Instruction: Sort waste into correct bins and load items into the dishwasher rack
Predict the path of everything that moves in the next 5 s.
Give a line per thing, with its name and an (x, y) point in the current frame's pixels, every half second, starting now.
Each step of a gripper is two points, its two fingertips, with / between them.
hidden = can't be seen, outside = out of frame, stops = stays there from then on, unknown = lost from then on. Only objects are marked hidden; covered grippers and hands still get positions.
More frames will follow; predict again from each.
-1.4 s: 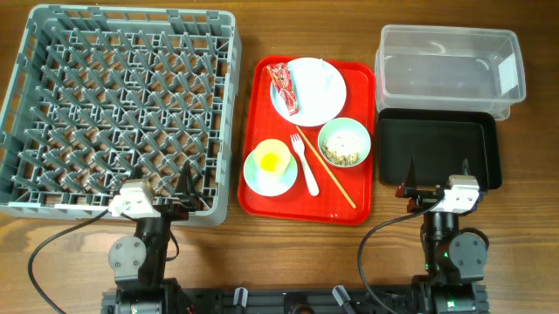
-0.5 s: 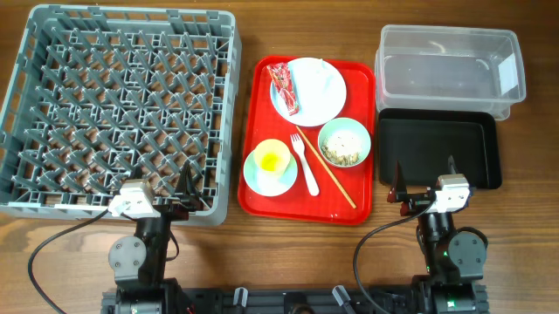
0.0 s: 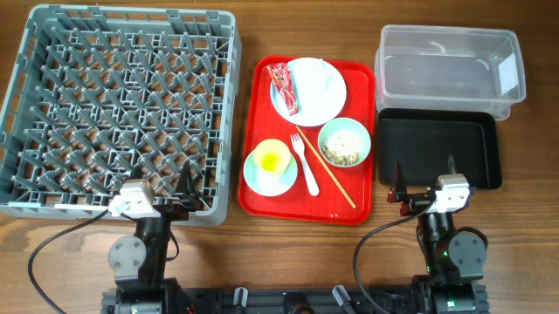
robot's left gripper: (140, 167)/(185, 164) (140, 167)/(185, 164) (140, 167)/(185, 164) (140, 167)/(184, 164) (140, 167)/(185, 164) (141, 168)/(185, 164) (139, 159)/(183, 152) (145, 160)/(188, 151) (153, 158)/(195, 152) (156, 161)/(197, 155) (138, 157)/(183, 145)
robot's right gripper: (398, 161)/(447, 157) (398, 161)/(447, 157) (398, 161)/(447, 157) (398, 161)/(447, 157) (397, 161)/(446, 157) (394, 162)/(440, 159) (394, 161)/(440, 158) (390, 152)/(436, 152) (378, 142)/(421, 141) (376, 141)/(418, 140) (365, 104)/(408, 98)

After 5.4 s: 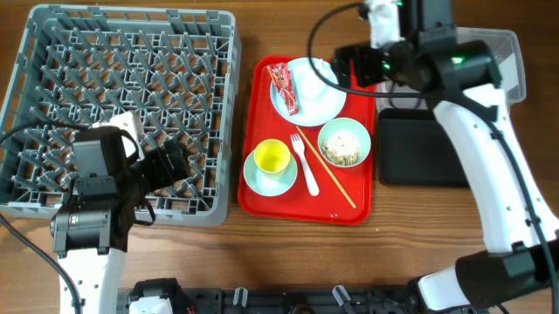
crumpled white napkin: (314, 80) hidden hidden hidden hidden hidden hidden (431, 92) stops
robot's right gripper: (328, 62)/(373, 49) (293, 70)/(332, 63) (295, 86)/(325, 88) (298, 92)/(323, 97) (307, 93)/(318, 95) (313, 92)/(313, 92) (359, 52)/(360, 52) (411, 42)/(434, 54) (310, 54)/(341, 51) (274, 99)/(301, 93) (286, 107)/(293, 106)

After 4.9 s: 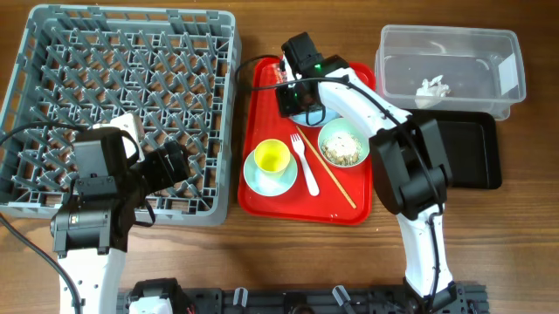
red wrapper: (286, 85) (291, 77) (295, 68) (288, 61) (280, 63) (303, 70) (368, 71) (419, 72) stops
light blue plate: (313, 92) (322, 92) (329, 92) (322, 94) (317, 97) stops
robot's right gripper: (281, 108)/(298, 105) (292, 104)/(292, 104) (291, 89)/(292, 89) (288, 90)/(290, 89) (287, 89)/(290, 89) (327, 55)/(328, 55) (430, 51)/(440, 55) (371, 75)/(399, 83) (319, 133)/(343, 134) (315, 148)/(326, 149) (321, 151)/(325, 152)

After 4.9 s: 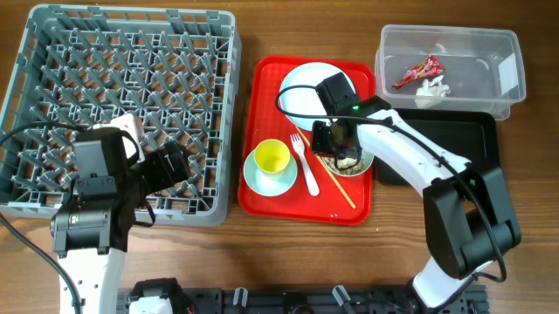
pale green bowl: (347, 151) (353, 142) (360, 132) (373, 126) (410, 132) (403, 133) (410, 123) (413, 111) (416, 105) (421, 105) (422, 103)
rice and food scraps: (345, 157) (352, 148) (360, 138) (374, 132) (415, 137) hidden (418, 151) stops
robot's right gripper: (320, 149)/(324, 150) (324, 152)/(325, 152) (322, 139)/(323, 139) (359, 112)/(359, 112) (399, 118)/(399, 118) (408, 117)/(408, 117) (423, 106)/(423, 106) (432, 90)/(432, 91) (436, 86)/(435, 86) (441, 86)/(441, 86) (444, 81)/(444, 81)

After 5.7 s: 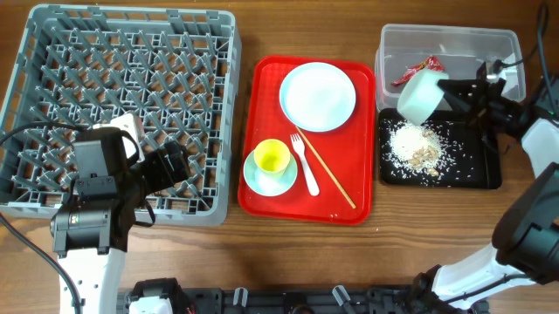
pale green bowl: (421, 96) (391, 119) (371, 117) (350, 107) (329, 97) (321, 93) stops
yellow cup: (272, 158) (272, 158) (272, 158) (272, 158) (272, 158) (272, 158) (272, 158) (272, 158) (273, 155) (274, 152) (267, 125)
robot's left gripper: (140, 163)/(184, 150) (140, 163)/(184, 150) (140, 163)/(184, 150) (140, 163)/(184, 150) (140, 163)/(184, 150) (140, 163)/(184, 150) (140, 163)/(184, 150) (140, 163)/(184, 150) (140, 163)/(184, 150) (140, 163)/(184, 150) (175, 127)/(211, 121)
robot's right gripper: (436, 84)/(436, 84) (401, 101)/(401, 102) (365, 105)/(365, 105) (317, 91)/(318, 91) (306, 103)/(306, 103) (302, 114)/(317, 108) (291, 128)/(308, 121) (285, 156)/(299, 153) (287, 164)/(291, 163) (290, 159)/(290, 159) (294, 117)/(294, 117)

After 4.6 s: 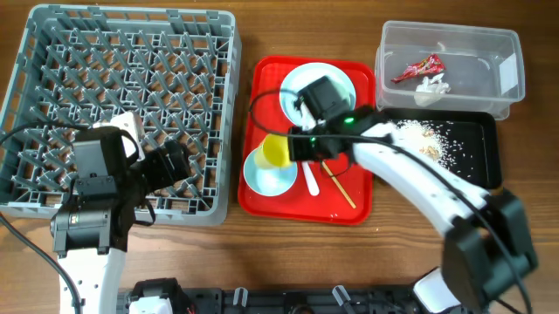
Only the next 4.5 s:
yellow cup: (274, 152) (265, 118) (251, 123) (250, 122) (249, 119) (249, 119) (250, 119) (249, 119) (247, 121) (246, 123)
robot's left gripper: (142, 160)/(186, 147) (187, 118)/(219, 116) (228, 107)/(238, 127) (235, 118)/(236, 141) stops
robot's right gripper: (292, 148)/(293, 148) (284, 118)/(284, 118) (267, 122)/(267, 122) (266, 120)/(266, 120) (265, 119)/(265, 119) (265, 119)/(265, 119) (265, 119)/(265, 120) (264, 120)/(264, 120) stops

